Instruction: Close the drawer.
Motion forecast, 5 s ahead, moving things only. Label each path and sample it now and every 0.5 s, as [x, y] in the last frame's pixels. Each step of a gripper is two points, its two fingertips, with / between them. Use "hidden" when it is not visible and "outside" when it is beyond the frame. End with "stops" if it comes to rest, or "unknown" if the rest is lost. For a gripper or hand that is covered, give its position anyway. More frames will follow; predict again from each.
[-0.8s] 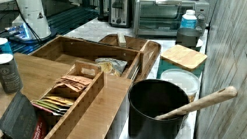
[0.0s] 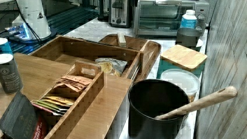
wooden drawer: [91, 60] [91, 60] [91, 60] [91, 60] [91, 60] [91, 60] [86, 65] [80, 71] hidden hidden hidden
robot gripper: outside [141, 20]/[144, 21] [134, 33]/[136, 34] [124, 44]/[126, 44] [114, 47]/[116, 48] [107, 47]/[109, 48] [102, 52]/[105, 52] [99, 58]/[101, 58] [90, 68]/[93, 68] [87, 71]/[90, 72] [88, 71]/[91, 71]

